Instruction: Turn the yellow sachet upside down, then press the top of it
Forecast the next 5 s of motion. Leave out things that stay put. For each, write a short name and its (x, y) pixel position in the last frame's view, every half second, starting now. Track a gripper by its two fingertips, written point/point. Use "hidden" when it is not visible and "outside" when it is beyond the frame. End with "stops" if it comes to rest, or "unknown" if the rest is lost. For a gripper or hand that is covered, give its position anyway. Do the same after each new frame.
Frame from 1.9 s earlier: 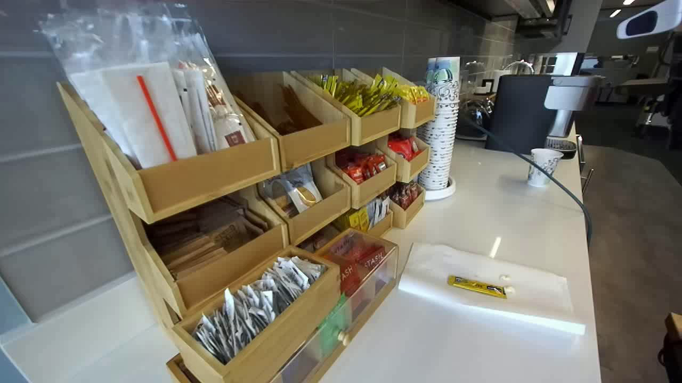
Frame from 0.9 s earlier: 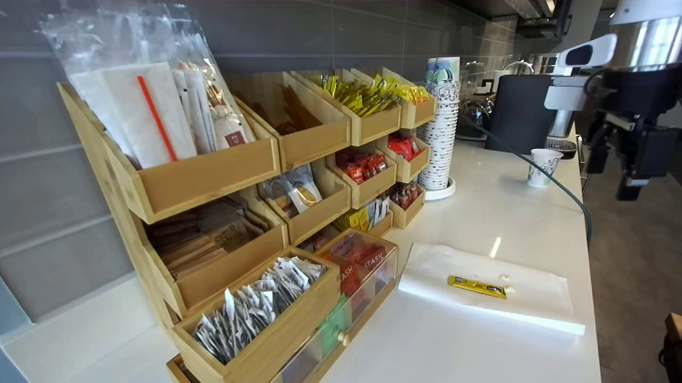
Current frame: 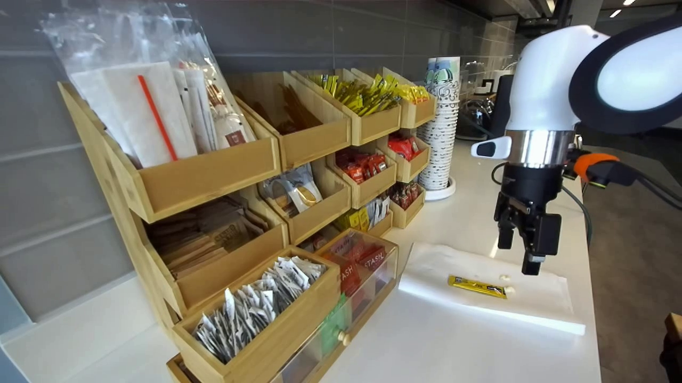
gripper: (506, 248)/(529, 272) (502, 258)/(523, 281) (482, 261)/(498, 284) (479, 278)/(492, 298) (480, 279)/(492, 299) (480, 281)/(488, 294) stops

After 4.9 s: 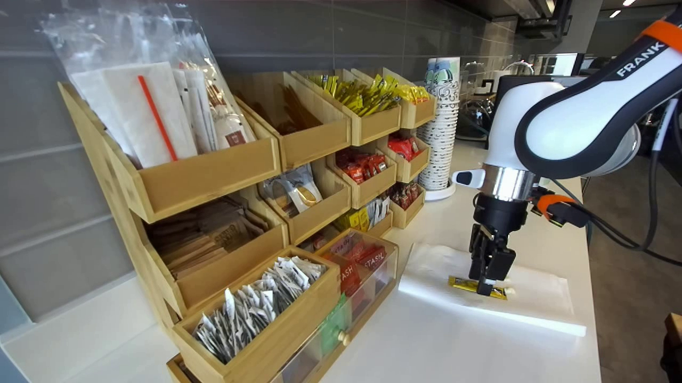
yellow sachet: (477, 287) (477, 287) (477, 288) (478, 288) (479, 288) (478, 282) (475, 264) (474, 257) (473, 260) (466, 261) (460, 261)
gripper: (476, 278)/(484, 292) (478, 280)/(483, 290) (479, 281)/(485, 291) (481, 283)/(483, 288) (483, 285)/(483, 285) (482, 277)/(482, 277) (479, 256)/(479, 256) (479, 249)/(479, 249) (476, 253)/(476, 253) (469, 255)/(469, 255) (464, 258)/(464, 259)

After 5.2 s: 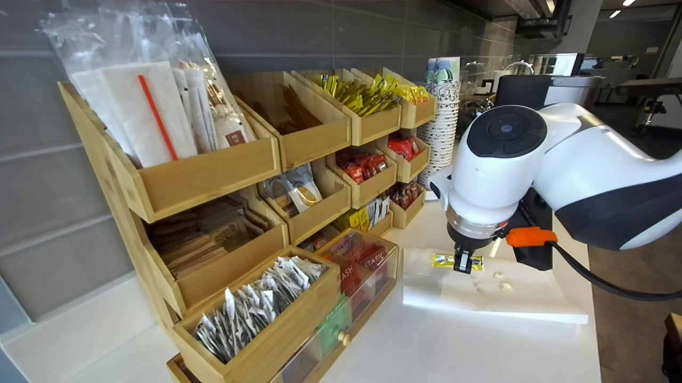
yellow sachet: (457, 262) (455, 260) (452, 273) (444, 275) stops
gripper: (461, 256)/(461, 256) (459, 253)/(459, 253) (455, 271)/(455, 272) (447, 277)/(447, 277) (445, 263)/(444, 279) (445, 243)/(436, 280) (445, 219)/(428, 256) (453, 190)/(432, 220) (459, 212)/(442, 233) (459, 240)/(454, 251) (457, 262)/(457, 262)

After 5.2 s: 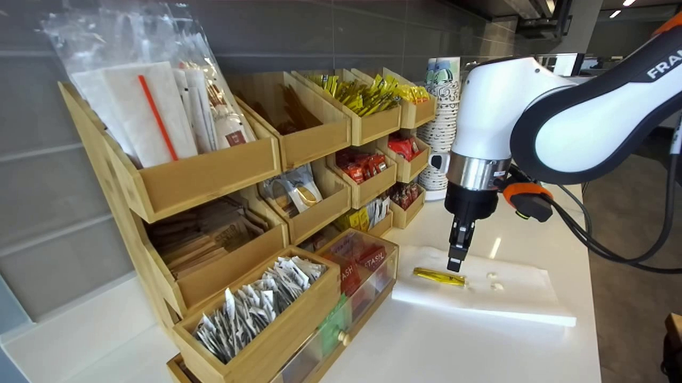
gripper: (454, 268)/(454, 268) (442, 271)/(442, 271) (440, 275)/(440, 275) (439, 275)/(439, 276) (437, 272)/(437, 273) (441, 268)/(441, 269) (447, 272)/(447, 272) stops

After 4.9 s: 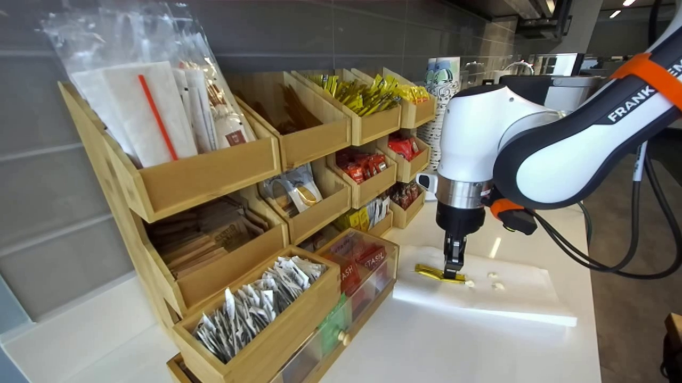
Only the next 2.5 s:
gripper: (451, 275)/(451, 276) (452, 270)/(452, 271) (449, 259)/(449, 263) (450, 237)/(448, 256) (466, 218)/(464, 243) (485, 210)/(485, 235)

